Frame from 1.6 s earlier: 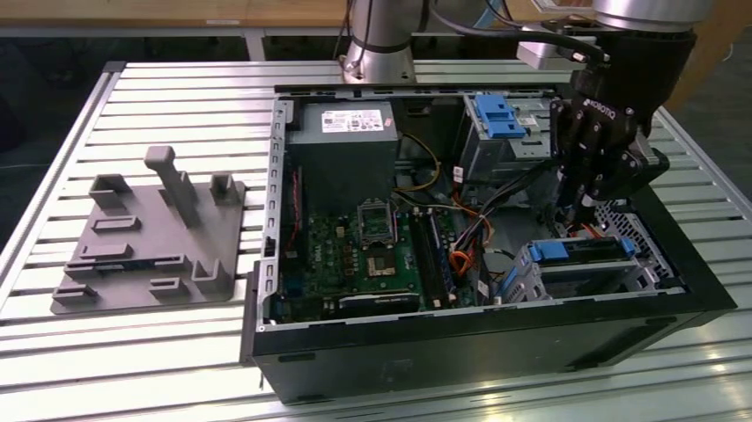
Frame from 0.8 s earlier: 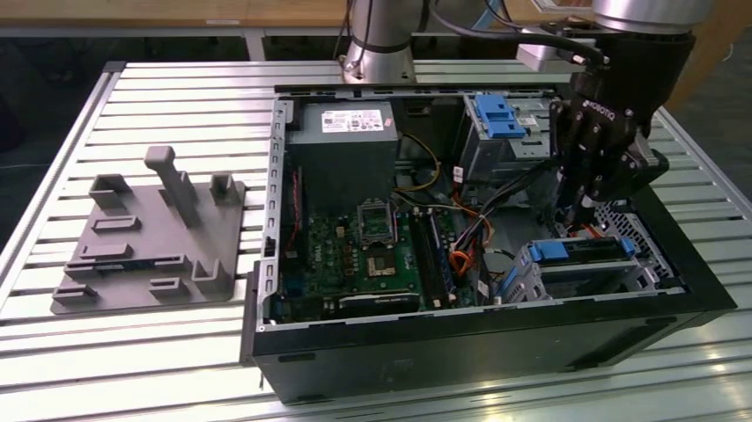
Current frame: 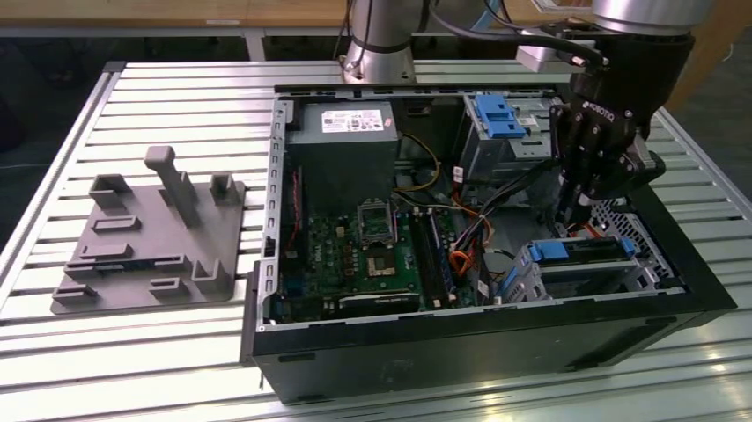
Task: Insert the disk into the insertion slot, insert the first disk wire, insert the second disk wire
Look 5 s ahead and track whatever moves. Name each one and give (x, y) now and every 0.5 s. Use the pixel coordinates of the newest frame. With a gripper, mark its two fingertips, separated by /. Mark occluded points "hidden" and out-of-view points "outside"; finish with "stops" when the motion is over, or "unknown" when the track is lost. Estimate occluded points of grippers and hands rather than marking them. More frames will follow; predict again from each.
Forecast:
gripper: (564, 210)/(575, 222) (565, 211)/(574, 221) (565, 211)/(574, 221) (564, 210)/(573, 220) (564, 211)/(572, 220) (567, 215)/(569, 217) (568, 216)/(570, 218) (568, 216)/(570, 219) (571, 215)/(574, 218) (577, 215)/(579, 218) (581, 217)/(583, 220)

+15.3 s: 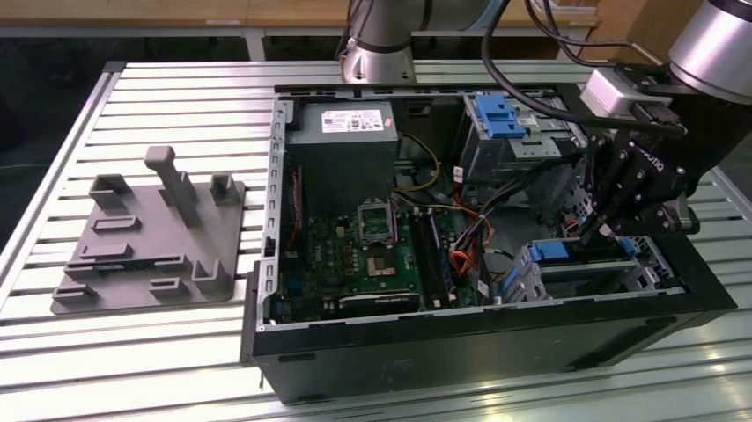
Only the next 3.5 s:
gripper: (587, 240)/(589, 243) (586, 240)/(589, 244) (586, 241)/(588, 245) (585, 241)/(587, 245) (584, 242)/(586, 246) (584, 242)/(586, 246) (592, 228)/(598, 237) (600, 218)/(606, 227)

